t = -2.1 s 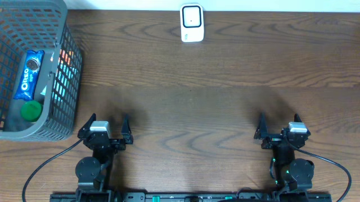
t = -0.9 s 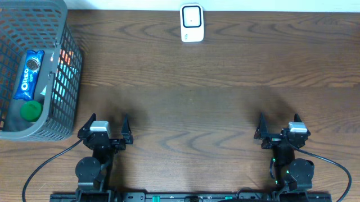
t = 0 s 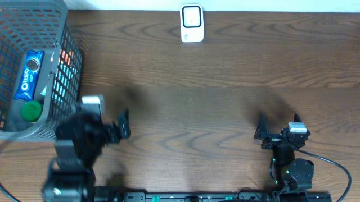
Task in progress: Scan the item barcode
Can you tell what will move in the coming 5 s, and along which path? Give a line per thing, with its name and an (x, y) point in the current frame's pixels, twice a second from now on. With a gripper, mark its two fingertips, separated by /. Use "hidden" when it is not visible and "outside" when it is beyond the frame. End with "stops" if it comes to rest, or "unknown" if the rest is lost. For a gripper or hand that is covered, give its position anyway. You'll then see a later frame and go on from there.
robot's left gripper: (94, 109)/(126, 110) (77, 86)/(112, 82) outside outside/(18, 68) outside/(30, 89) (6, 109)/(37, 101) (14, 114)/(43, 110) (17, 111)/(45, 108) (24, 113)/(51, 109) (33, 116)/(52, 113) (15, 111)/(36, 107)

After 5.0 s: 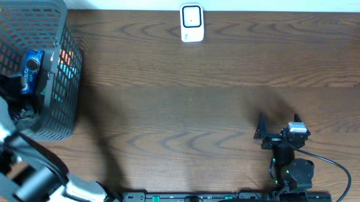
green-lidded jar: hidden hidden (118, 49) (181, 79) (180, 89) (179, 92) (178, 95) stops
robot's left gripper: (18, 112)/(39, 108) (3, 55)/(33, 55) (135, 41)/(155, 52) (178, 82)/(194, 85) (169, 96)/(184, 87) (163, 97)/(186, 87) (82, 19)/(128, 26) outside/(7, 51) (32, 94)/(46, 70) (50, 101)/(62, 80) (59, 94)/(67, 80)

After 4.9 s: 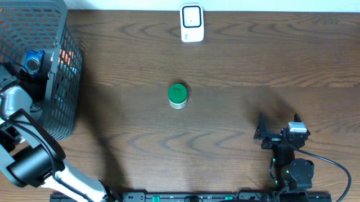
mint wipes packet: (60, 84) (60, 84) (58, 89) (58, 89) (58, 89) (58, 90) (56, 97) (44, 85) (25, 62) (103, 50) (212, 97)
robot's left gripper: (54, 97)/(65, 76) (65, 95)/(66, 94) outside (3, 74)/(32, 63) (33, 75)/(60, 75) (52, 76)/(53, 76) (41, 90)/(62, 88) (57, 95)/(61, 94) (42, 82)/(44, 82) (71, 20)/(73, 21) (225, 87)/(226, 88)

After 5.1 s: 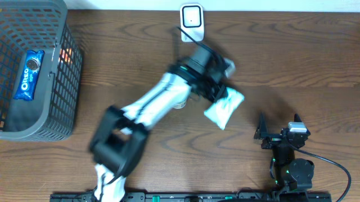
mint wipes packet: (224, 107) (221, 118) (220, 121) (220, 121) (220, 121) (217, 121) stops
blue Oreo pack: (29, 75) (29, 75) (29, 75) (29, 75) (29, 75) (29, 75) (29, 75) (29, 75) (29, 75) (28, 71) (23, 59)
robot's left gripper: (226, 96)/(227, 97) (216, 91)/(230, 101) (224, 108)/(224, 109) (215, 101)/(216, 102) (227, 110)/(228, 111) (210, 74)/(220, 80) (17, 31)/(57, 21) (0, 73)/(33, 69) (13, 76)/(41, 78) (22, 73)/(35, 74) (27, 89)/(28, 89)

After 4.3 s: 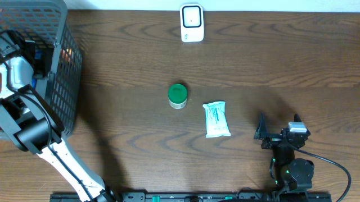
blue Oreo pack: (29, 75) (24, 63) (20, 51) (41, 45) (168, 60) (223, 75) (229, 89) (231, 91) stops
robot's left gripper: (17, 72)/(37, 73) (25, 83)/(26, 83) (5, 56)/(8, 56) (36, 30)/(38, 30) (182, 47)/(182, 49) (236, 85)/(237, 86) (223, 75)/(234, 92) outside/(92, 1) (10, 49)/(42, 42) (45, 53)/(71, 57) (54, 54)/(77, 58)

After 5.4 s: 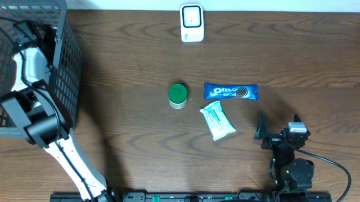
small orange packet: hidden (40, 11) (147, 66) (155, 113) stops
robot's left gripper: (58, 56)/(65, 57) (33, 22)/(45, 23) (140, 73)/(150, 74) (135, 108)/(159, 100) (149, 101)/(150, 101) (151, 111)/(151, 111) (154, 102)/(155, 102) (155, 105)/(159, 104) (67, 36)/(113, 36) (36, 49)/(89, 46) (56, 80)/(103, 81)

